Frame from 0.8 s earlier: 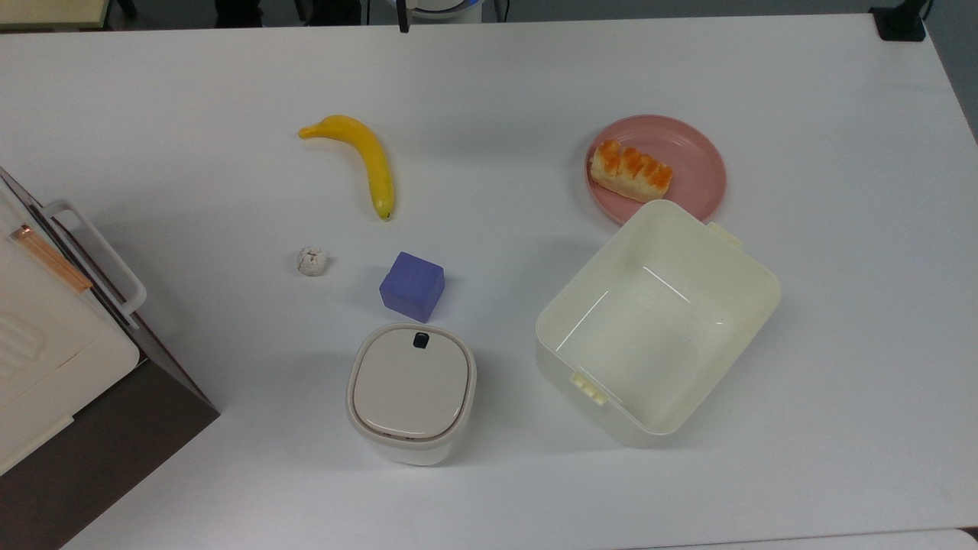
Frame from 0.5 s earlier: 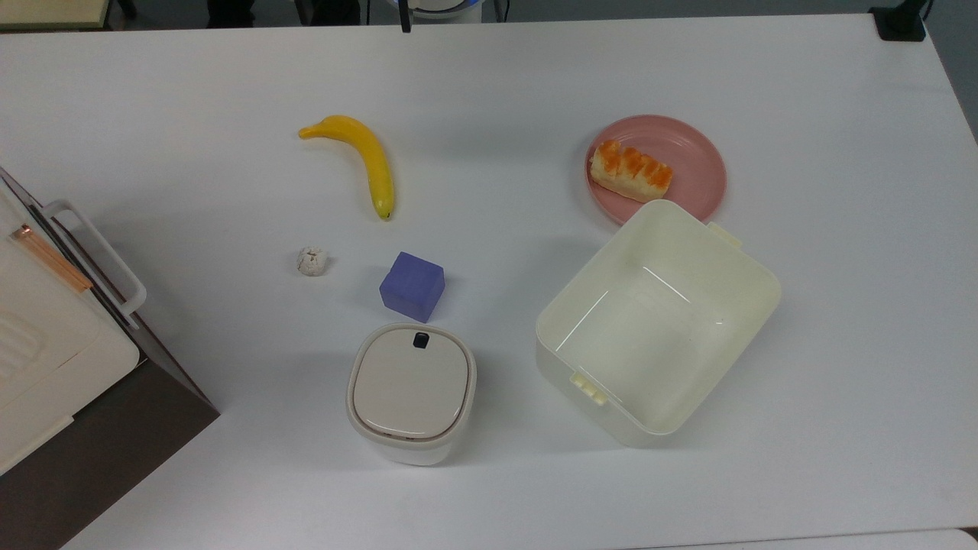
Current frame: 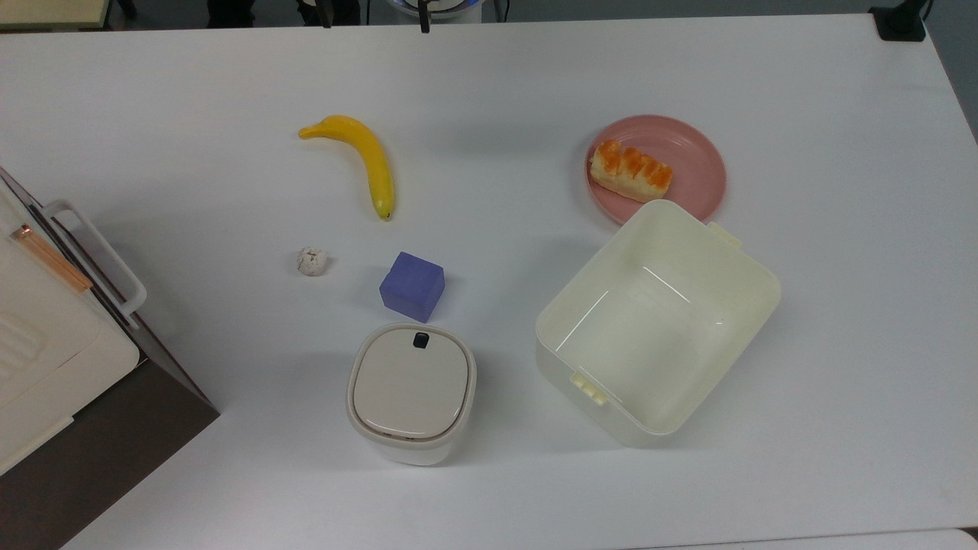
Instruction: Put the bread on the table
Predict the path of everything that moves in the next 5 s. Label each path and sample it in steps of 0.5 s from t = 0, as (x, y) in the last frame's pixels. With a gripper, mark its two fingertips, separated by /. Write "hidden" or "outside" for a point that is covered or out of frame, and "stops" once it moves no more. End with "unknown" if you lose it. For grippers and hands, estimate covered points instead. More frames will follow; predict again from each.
toasted bread roll: (630, 170) (630, 170) (630, 170) (630, 170) (630, 170) (630, 170) (630, 171) (628, 172) (630, 161) (635, 115) (560, 129)
gripper: (331, 21)/(423, 25) (360, 37)/(447, 33) (462, 108)/(536, 97) (543, 114)/(609, 113) (581, 129)/(641, 132) (611, 145)/(665, 146) (612, 156)/(665, 156) (626, 169)/(649, 169) (636, 170)/(640, 170) (643, 94)/(647, 94) (533, 124)/(537, 124)

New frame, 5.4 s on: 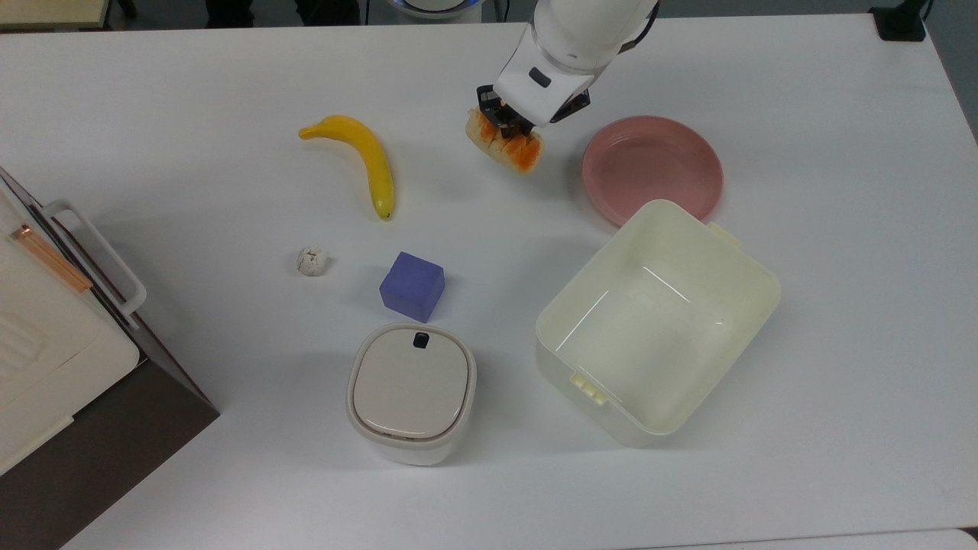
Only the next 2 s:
toasted bread roll: (504, 139) (541, 107) (554, 92) stops
gripper: (504, 133)/(519, 132) (456, 100)/(529, 102) (347, 22)/(435, 36) outside/(384, 17) (309, 20)/(405, 33)

